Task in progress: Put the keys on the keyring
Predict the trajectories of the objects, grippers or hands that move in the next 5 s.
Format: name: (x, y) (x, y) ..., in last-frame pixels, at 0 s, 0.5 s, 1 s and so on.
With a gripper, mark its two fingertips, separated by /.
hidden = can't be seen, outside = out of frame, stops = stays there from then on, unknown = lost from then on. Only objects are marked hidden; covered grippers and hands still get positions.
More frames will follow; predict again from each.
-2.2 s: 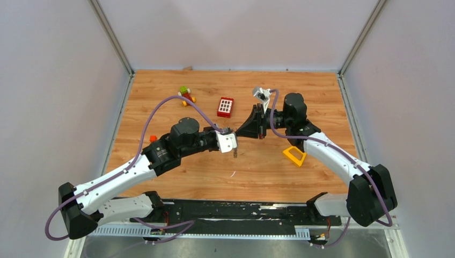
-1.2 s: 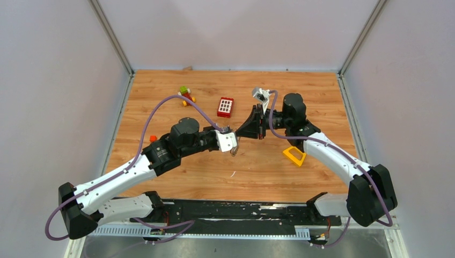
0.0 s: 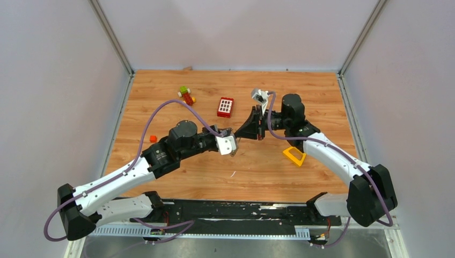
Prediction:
metal keyring with silver keys: (235, 146) (237, 149) (240, 151) (242, 153) (242, 154) (243, 154) (243, 155) (243, 154) (245, 156) (246, 155) (249, 148)
robot's left gripper: (231, 129)/(231, 129) (232, 133)/(232, 133) (231, 131)/(233, 143) (229, 123)/(232, 141) (236, 130)/(237, 149) (241, 139)/(240, 152) (242, 142)/(242, 151) (244, 147)/(243, 148) (237, 142)/(237, 142) stops
robot's right gripper: (234, 134)/(234, 134) (236, 138)/(236, 137) (238, 140)/(238, 140) (241, 140)/(241, 140) (242, 143)/(242, 143) (242, 143)/(242, 142) (242, 143)/(242, 142) (242, 143)/(242, 142) (245, 145)/(245, 145) stops

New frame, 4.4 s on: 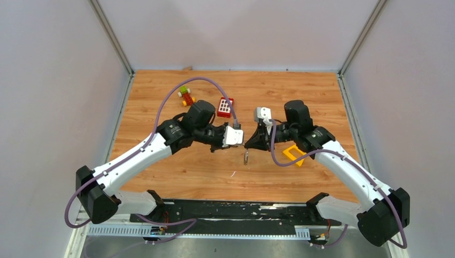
metal keyring with silver keys: (246, 156) (248, 149) (251, 142) (259, 132) (265, 131) (256, 145) stops
robot's left gripper: (237, 145)/(237, 145) (237, 143)/(237, 143) (238, 132)/(238, 132) (254, 124)/(254, 124) (255, 131)/(255, 131) (238, 153)/(238, 153) (231, 157)/(232, 157) (229, 156)/(229, 158) (225, 156)/(226, 160) (222, 155)/(224, 161) (227, 152)/(230, 163)
robot's right gripper: (245, 145)/(245, 145) (246, 144)/(246, 143) (263, 134)/(265, 126) (276, 122)/(282, 114) (283, 118)/(291, 112) stops

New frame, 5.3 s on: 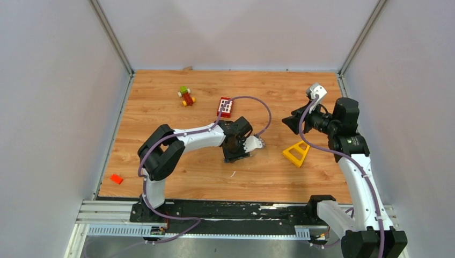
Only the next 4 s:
robot's left gripper: (230, 154)/(232, 162) (222, 151)/(223, 155) (212, 144)/(216, 156) (183, 119)/(196, 132) (165, 109)/(183, 116) (156, 108)/(176, 111) (149, 103)/(170, 106) (143, 105)/(165, 108) (147, 109)/(169, 113)
robot's right gripper: (283, 119)/(290, 112) (283, 119)/(290, 113) (283, 119)/(291, 112) (283, 120)/(300, 108) (289, 112)/(309, 104) (289, 110)/(309, 103) (294, 107)/(317, 101) stops

